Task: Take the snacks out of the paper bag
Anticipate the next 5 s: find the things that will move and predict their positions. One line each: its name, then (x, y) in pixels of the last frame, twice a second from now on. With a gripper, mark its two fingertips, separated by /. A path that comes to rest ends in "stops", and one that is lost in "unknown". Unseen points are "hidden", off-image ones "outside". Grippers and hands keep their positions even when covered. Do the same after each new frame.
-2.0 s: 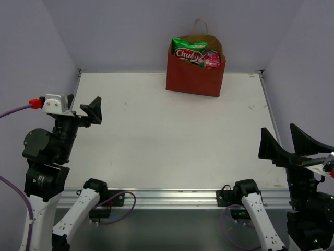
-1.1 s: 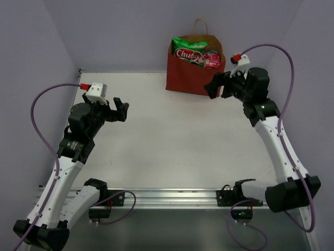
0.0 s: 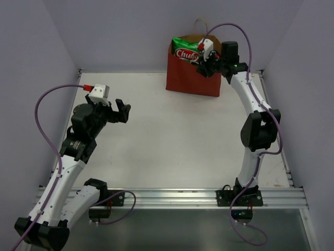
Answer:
red-brown paper bag: (196, 66) (191, 77) (182, 106) (181, 110) (181, 110) (181, 110) (184, 112) (191, 115) (194, 120) (195, 117) (192, 120)
green Chuba chips bag: (188, 53) (186, 62) (181, 86) (179, 91) (178, 92) (178, 92) (182, 94) (191, 96) (190, 103) (190, 103) (183, 103)
dark green snack bag: hidden (192, 66) hidden (164, 104) (164, 104) (164, 104) (164, 105) (175, 108) (179, 119) hidden (172, 120)
small pink packet: hidden hidden hidden (186, 107) (186, 107) (186, 107) (187, 110) (195, 113) (196, 120) (201, 117) hidden
small pink packet: hidden hidden hidden (186, 117) (186, 117) (186, 117) (184, 120) (190, 125) (194, 133) (199, 136) (195, 139)
small pink packet: (213, 59) (213, 60) hidden (194, 112) (194, 112) (194, 112) (193, 117) (200, 120) (204, 123) (207, 122) (205, 124)
teal snack packet: hidden hidden (199, 99) hidden (199, 101) (199, 101) (201, 106) (209, 109) (212, 109) (213, 107) (210, 108)
robot's left gripper: (111, 103)/(130, 106) (110, 103)/(129, 106) (103, 102)/(123, 105) (103, 104)/(124, 107) (105, 104)/(125, 108) (110, 103)/(129, 107) (131, 97)/(149, 103) (162, 101)/(179, 109) (169, 103)/(187, 109) (188, 118)/(202, 123) (195, 117)/(206, 123)
robot's right gripper: (196, 70)/(198, 68) (191, 82)/(191, 82) (163, 114)/(163, 114) (167, 106)/(183, 96) (204, 85)/(219, 80) (201, 89)/(207, 86) (209, 94)/(209, 94) (218, 103)/(218, 103) (219, 97)/(219, 97) (214, 93)/(214, 93) (212, 94)/(212, 94)

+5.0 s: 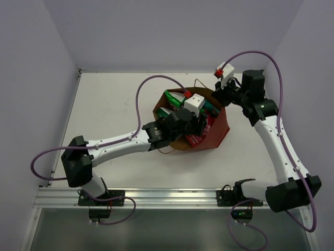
green Chuba chips bag: (183, 102) (182, 104) (183, 106) (183, 106) (183, 106) (182, 107) (182, 109) stops
dark green snack bag: (172, 120) (172, 122) (173, 123) (173, 123) (173, 123) hidden hidden (173, 129) stops
small pink packet: hidden hidden (172, 94) hidden (120, 110) (120, 110) (120, 110) (120, 110) (120, 110) (120, 110) hidden
small pink packet: (195, 139) (194, 139) (194, 139) (194, 139) (194, 139) (194, 140) hidden (196, 141) (160, 99) (116, 124) (121, 128)
small pink packet: (205, 124) (203, 124) (200, 124) (200, 124) (200, 124) (200, 125) (200, 125) (199, 126) (197, 129) stops
red candy bag: (210, 127) (210, 128) (210, 128) (210, 128) (210, 128) (210, 129) (209, 131) (208, 132) stops
robot's left gripper: (195, 118)/(206, 123) (203, 117)/(203, 117) (170, 99)/(170, 99) (115, 92)/(115, 92) (123, 92)/(141, 93) (184, 121)/(192, 134) (197, 133)/(196, 146) (195, 138)/(195, 138) (162, 103)/(162, 103) (109, 120)/(110, 120) (130, 106)/(147, 106)

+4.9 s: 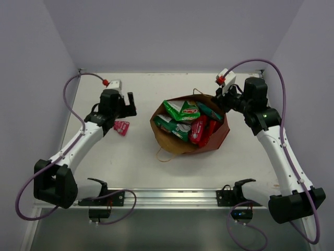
small pink packet: (197, 130) (197, 130) hidden hidden (180, 108) (152, 107) (150, 113) (152, 116) hidden hidden hidden
red candy bag: (199, 129) (199, 129) hidden (198, 131) (198, 131) (198, 131) (197, 131) (197, 132) (196, 134) stops
robot's left gripper: (118, 111)/(135, 108) (186, 121)/(203, 128) (197, 125)/(209, 130) (198, 126)/(198, 126) (178, 99)/(178, 99) (142, 85)/(142, 85) (138, 96)/(155, 100) (172, 90)/(181, 110) (200, 113)/(199, 130) (208, 118)/(206, 129) (211, 112)/(210, 123)
robot's right gripper: (212, 99)/(212, 99) (212, 99)/(212, 99) (212, 100)/(213, 100) (213, 101)/(213, 101) (214, 102)/(214, 101) (214, 102)/(214, 101) (213, 102)/(213, 102) (211, 103)/(211, 103) (210, 105)/(210, 105) stops

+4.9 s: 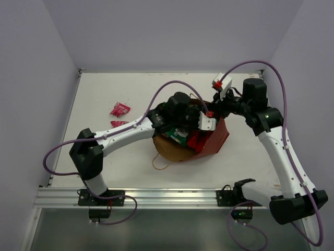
green Chuba chips bag: (180, 115) (180, 115) (180, 115) (179, 115) (178, 116) (179, 117) (182, 116) (182, 119) (180, 120) (184, 106) (131, 62)
red candy bag: (204, 139) (204, 139) (204, 139) (204, 139) (206, 141) (207, 141) (208, 139) (208, 141) stops
robot's left gripper: (211, 113)/(210, 123) (210, 112)/(210, 122) (212, 116)/(212, 120) (213, 118)/(213, 118) (208, 116)/(208, 117) (205, 113)/(206, 123) (214, 105)/(213, 118) (205, 116)/(203, 129) (195, 119)/(195, 125) (189, 105)/(189, 105) (118, 43)/(118, 43)

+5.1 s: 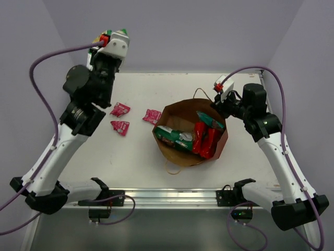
green Chuba chips bag: (109, 46) (141, 74) (140, 87) (137, 89) (137, 89) (137, 89) (137, 89) (137, 89) (138, 89) stops
dark green snack bag: (174, 138) (175, 137) (174, 138) (174, 140) (174, 142) (176, 144) (181, 101) (96, 51) (94, 70) (105, 88) (110, 97)
robot's left gripper: (111, 38)/(111, 38) (143, 58)/(143, 58) (120, 59)/(138, 65) (162, 88)/(173, 112) (180, 131)/(179, 152) (181, 142)/(181, 142) (168, 103)/(168, 103) (92, 59)/(92, 59) (93, 81)/(100, 82) (78, 70)/(102, 69) (174, 112)/(192, 123)

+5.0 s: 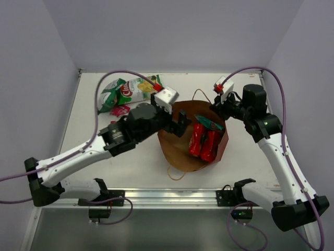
red candy bag: (197, 140) (197, 140) (190, 140) (137, 82) hidden (76, 131) stops
robot's left gripper: (171, 108)/(189, 119) (188, 126)/(204, 135) (193, 129)/(193, 129) (138, 78)/(138, 78) (86, 94)/(86, 94) (80, 109)/(100, 104) (136, 82)/(151, 100) (191, 114)/(193, 137) (203, 114)/(201, 133) (204, 122)/(204, 122) (196, 100)/(196, 100)

